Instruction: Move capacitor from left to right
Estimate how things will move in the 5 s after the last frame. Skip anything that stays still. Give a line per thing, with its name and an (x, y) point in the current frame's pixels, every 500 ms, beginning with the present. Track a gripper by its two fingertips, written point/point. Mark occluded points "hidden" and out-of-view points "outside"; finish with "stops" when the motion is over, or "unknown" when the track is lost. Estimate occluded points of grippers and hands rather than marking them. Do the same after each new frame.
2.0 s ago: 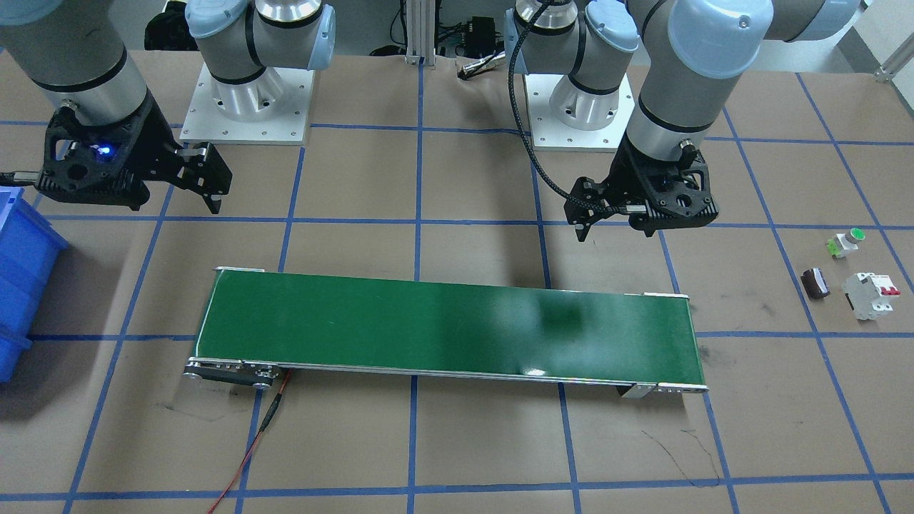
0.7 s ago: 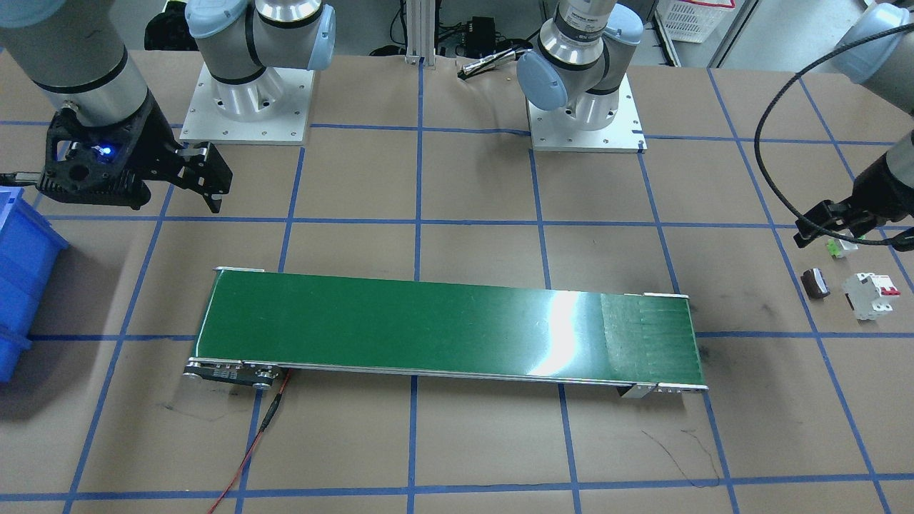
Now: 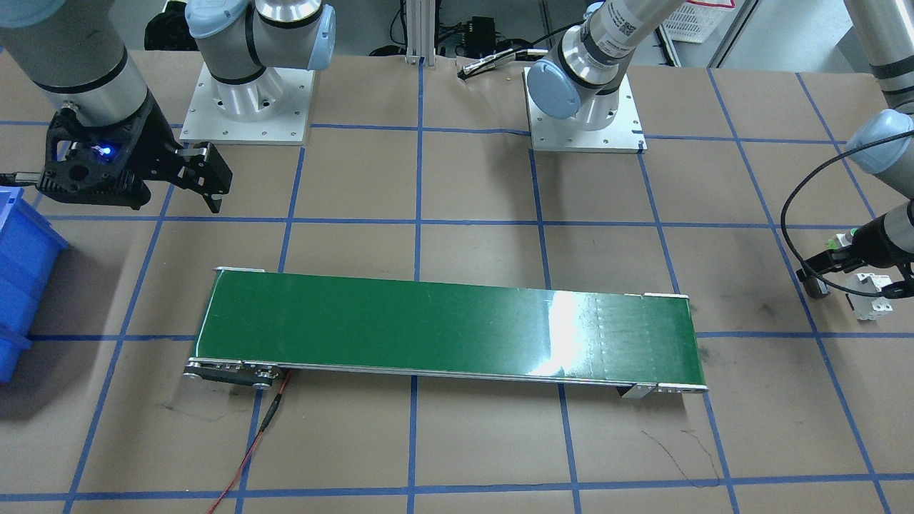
black cylindrical capacitor: (815, 283) (815, 283) (815, 283) (815, 283) (814, 283) (778, 299) (742, 315) (711, 326) (685, 331) (659, 336) (633, 337)
robot's left gripper: (841, 268)/(800, 276) (828, 272)/(794, 279) (822, 270)/(797, 275) (821, 269)/(796, 273) (814, 272)/(799, 274) (819, 276)/(803, 277) (763, 301)/(743, 298) (705, 321)/(686, 317) (683, 329)/(665, 328) (685, 319)/(648, 317) (695, 265)/(638, 262)

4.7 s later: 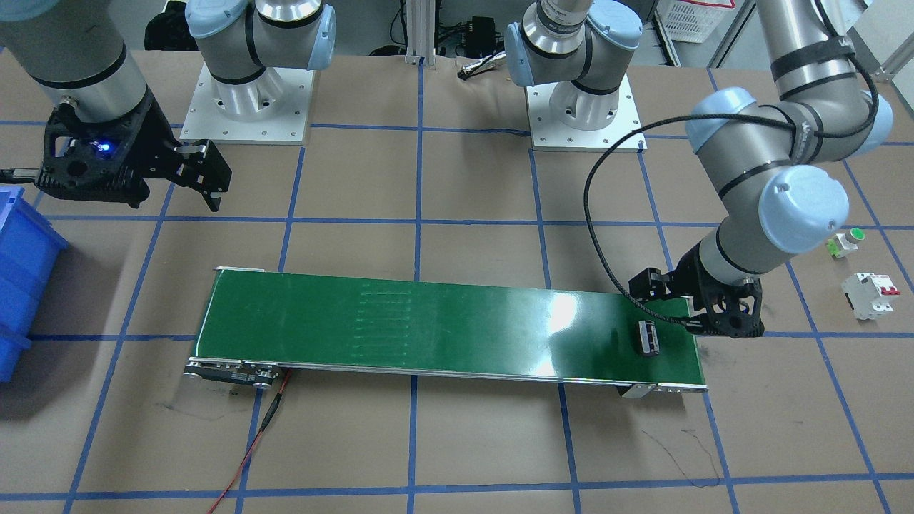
black cylindrical capacitor: (648, 338) (621, 337) (593, 335) (565, 334) (536, 332) (507, 330) (481, 329) (454, 327) (426, 325) (398, 323) (369, 322)
robot's left gripper: (690, 304)/(639, 301) (700, 242)/(642, 241) (706, 227)/(646, 228) stops
robot's right gripper: (215, 205)/(142, 201) (215, 205)/(143, 201) (219, 207)/(148, 204) (237, 235)/(169, 234) (256, 280)/(193, 280) (278, 289)/(218, 289) (282, 294)/(223, 294) (284, 296)/(226, 296) (298, 296)/(244, 296) (297, 306)/(245, 301) (305, 304)/(254, 300)

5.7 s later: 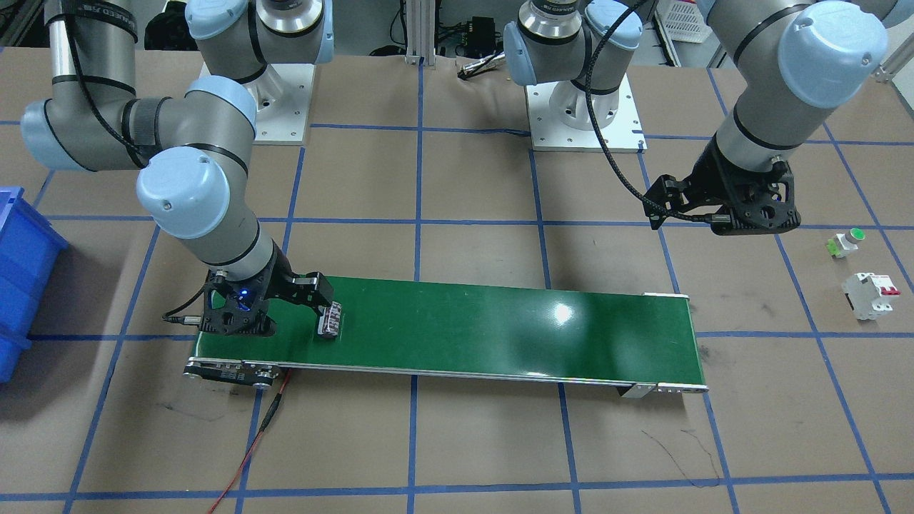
black cylindrical capacitor: (330, 321) (299, 320) (269, 319) (171, 306) hidden hidden hidden hidden hidden hidden hidden
robot's left gripper: (714, 222)/(654, 225) (714, 222)/(654, 225) (714, 223)/(654, 226) (713, 226)/(654, 229) (716, 234)/(656, 237) stops
robot's right gripper: (318, 308)/(267, 306) (318, 314)/(270, 312) (288, 308)/(265, 308) (208, 301)/(185, 300) (26, 258)/outside outside outside outside outside (104, 192)/(22, 196) (251, 174)/(174, 176)

